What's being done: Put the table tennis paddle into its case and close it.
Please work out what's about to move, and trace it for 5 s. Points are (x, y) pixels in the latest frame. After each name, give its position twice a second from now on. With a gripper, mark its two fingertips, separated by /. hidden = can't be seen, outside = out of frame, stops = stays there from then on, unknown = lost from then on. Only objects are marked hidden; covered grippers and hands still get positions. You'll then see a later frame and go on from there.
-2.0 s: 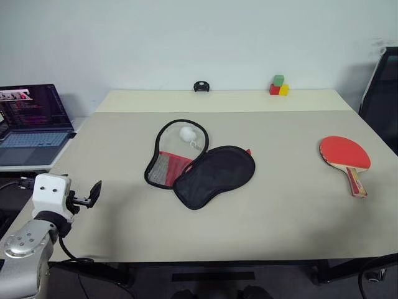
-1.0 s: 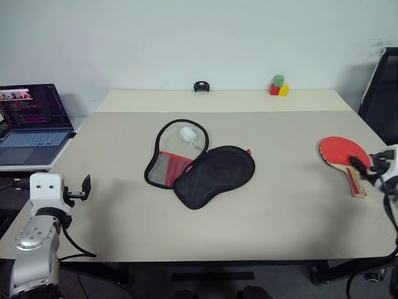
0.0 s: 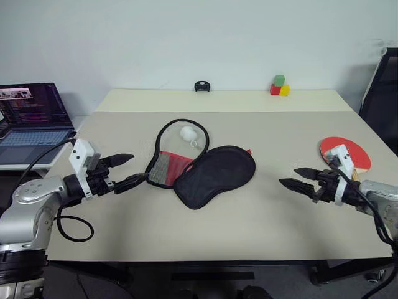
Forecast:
red and black paddle case: (199, 166) (198, 165) (198, 165) (202, 164) (207, 163) (219, 161) (226, 158) (231, 160) (232, 159) (229, 161) (233, 155)
white keychain zipper pull: (188, 135) (188, 135) (188, 135) (190, 135) (191, 135) (197, 137) (203, 140) (206, 141) stops
left gripper: (134, 156)/(149, 174) (139, 157)/(153, 177) (141, 156)/(154, 178) (146, 158)/(159, 179) (153, 159)/(165, 180) (166, 164)/(177, 185) (176, 167)/(187, 189) (181, 169)/(192, 192) (182, 168)/(193, 191) stops
right gripper: (279, 180)/(294, 170) (252, 178)/(261, 172) (226, 179)/(229, 176) (220, 181)/(223, 178) (222, 183)/(224, 181) (240, 179)/(241, 176) (254, 173)/(255, 170) (261, 171)/(262, 169) (266, 159)/(267, 157) (264, 168)/(266, 166) (268, 154)/(270, 151)

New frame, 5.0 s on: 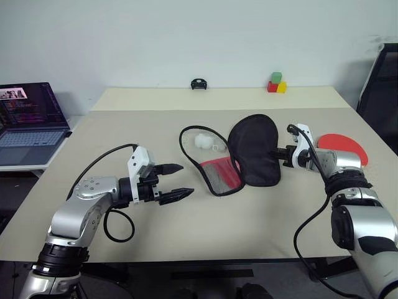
red table tennis paddle: (346, 159) (346, 159) (346, 159) (346, 159) (346, 159) (346, 159) (346, 159) (345, 159) (345, 158) (334, 156) (325, 150)
red and black paddle case: (233, 155) (242, 153) (241, 156) (240, 158) stops
left gripper: (183, 167)/(195, 189) (183, 168)/(194, 190) (190, 160)/(201, 181) (196, 152)/(209, 172) (204, 146)/(217, 165) (212, 149)/(224, 169) (220, 153)/(231, 173) (228, 148)/(237, 169) (233, 145)/(241, 168) (230, 147)/(238, 168) (217, 150)/(226, 171)
right gripper: (268, 154)/(270, 151) (275, 151)/(277, 149) (277, 152)/(279, 150) (279, 153)/(281, 150) (291, 153)/(294, 151) (310, 159)/(320, 155) (328, 164)/(345, 158) (331, 170)/(350, 163) (333, 174)/(352, 166) (334, 173)/(344, 168) (325, 167)/(334, 162)

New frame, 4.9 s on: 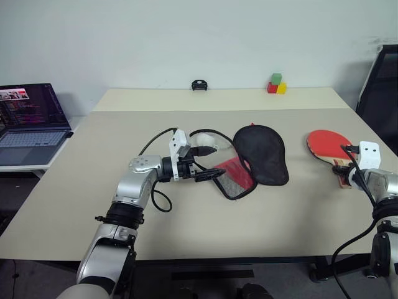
red table tennis paddle: (332, 153) (296, 139) (269, 145) (261, 147) (258, 148) (258, 148) (258, 148) stops
red and black paddle case: (239, 159) (239, 159) (239, 159) (240, 158) (243, 156) (242, 157) (242, 157) (243, 157) (247, 156) (258, 152) (264, 150)
left gripper: (217, 150)/(226, 171) (216, 151)/(225, 172) (215, 152)/(225, 173) (214, 153)/(224, 173) (212, 153)/(224, 173) (209, 153)/(220, 172) (205, 155)/(216, 173) (196, 155)/(209, 171) (205, 150)/(218, 165) (233, 133)/(248, 150) (252, 126)/(270, 142)
right gripper: (332, 169)/(341, 164) (297, 157)/(307, 154) (273, 162)/(282, 158) (265, 163)/(274, 159) (255, 160)/(273, 155) (262, 150)/(282, 146) (263, 148)/(280, 140) (261, 155)/(274, 142) (262, 162)/(273, 145) (267, 163)/(278, 145) (277, 159)/(291, 140)

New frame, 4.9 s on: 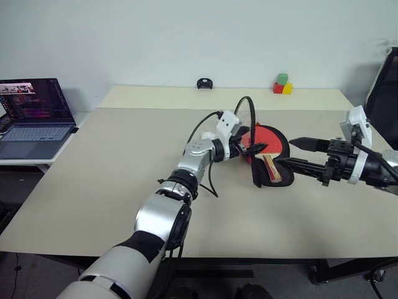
red table tennis paddle: (261, 148) (261, 148) (261, 148) (260, 148) (259, 147) (257, 147) (241, 157) (225, 167) (224, 183) (230, 193) (232, 194)
red and black paddle case: (264, 150) (267, 150) (266, 153) (264, 153) (263, 153) (261, 153) (244, 163) (227, 173) (226, 190) (233, 201) (235, 203)
white keychain zipper pull: (210, 139) (212, 139) hidden hidden hidden (208, 140) (203, 141) (198, 143) (200, 150) (203, 156) (204, 156)
left gripper: (251, 128)/(268, 145) (257, 117)/(278, 130) (254, 112)/(274, 126) (225, 116)/(245, 130) (196, 120)/(216, 133) (173, 121)/(194, 133) (169, 148)/(185, 163) (165, 174)/(177, 193) (165, 189)/(175, 211) (170, 192)/(178, 214) (172, 192)/(180, 215)
right gripper: (275, 160)/(289, 141) (285, 154)/(300, 135) (283, 147)/(300, 133) (279, 151)/(296, 141) (274, 155)/(293, 149) (269, 158)/(289, 156) (252, 171)/(264, 168) (234, 183)/(240, 180) (236, 200)/(239, 197) (243, 210)/(247, 207) (246, 211)/(253, 208)

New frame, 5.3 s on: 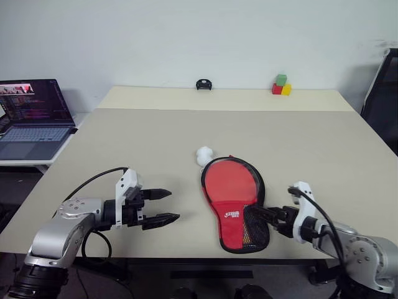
white keychain zipper pull: (205, 156) (201, 156) (201, 156) (201, 156) (201, 156) (204, 154) (210, 149) (216, 145) (224, 144) hidden hidden
left gripper: (172, 193)/(180, 216) (168, 186)/(178, 207) (153, 165)/(169, 180) (162, 149)/(179, 161) (189, 144)/(204, 155) (200, 147)/(212, 157) (206, 144)/(216, 152) (212, 140)/(220, 147) (222, 140)/(229, 146) (230, 140)/(236, 146) (239, 140)/(243, 145)
right gripper: (248, 209)/(259, 207) (250, 189)/(265, 182) (224, 183)/(238, 168) (214, 187)/(228, 174) (213, 185)/(229, 173) (212, 187)/(229, 175) (215, 190)/(232, 177) (218, 193)/(235, 180) (220, 197)/(238, 183) (220, 201)/(238, 188) (220, 205)/(239, 193)

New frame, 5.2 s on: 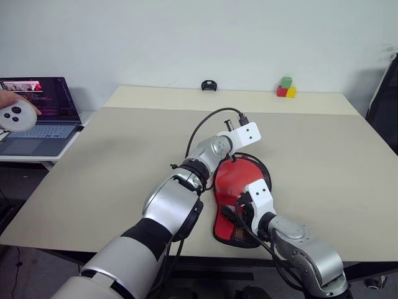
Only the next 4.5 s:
red table tennis paddle: (240, 191) (238, 191) (235, 190) (234, 190) (233, 190) (232, 190) (231, 190) (223, 198) (217, 206) (215, 210)
red and black paddle case: (241, 199) (239, 199) (237, 199) (236, 199) (236, 199) (234, 199) (233, 199) (225, 207) (219, 216) (217, 222)
white keychain zipper pull: hidden hidden (234, 148) (233, 148) (232, 148) (230, 148) (229, 148) (220, 153) (211, 159) (208, 162)
left gripper: (242, 140)/(246, 145) (237, 138)/(245, 147) (231, 134)/(244, 149) (215, 138)/(227, 153) (195, 146)/(203, 162) (189, 152)/(199, 167) (183, 158)/(194, 173) (182, 163)/(192, 178) (181, 167)/(190, 183) (180, 170)/(189, 186)
right gripper: (220, 206)/(239, 195) (219, 206)/(238, 194) (217, 207)/(236, 194) (229, 202)/(246, 190) (241, 188)/(259, 181) (243, 179)/(255, 174) (245, 171)/(252, 168) (240, 175)/(247, 172) (233, 181)/(240, 178) (229, 187)/(240, 181)

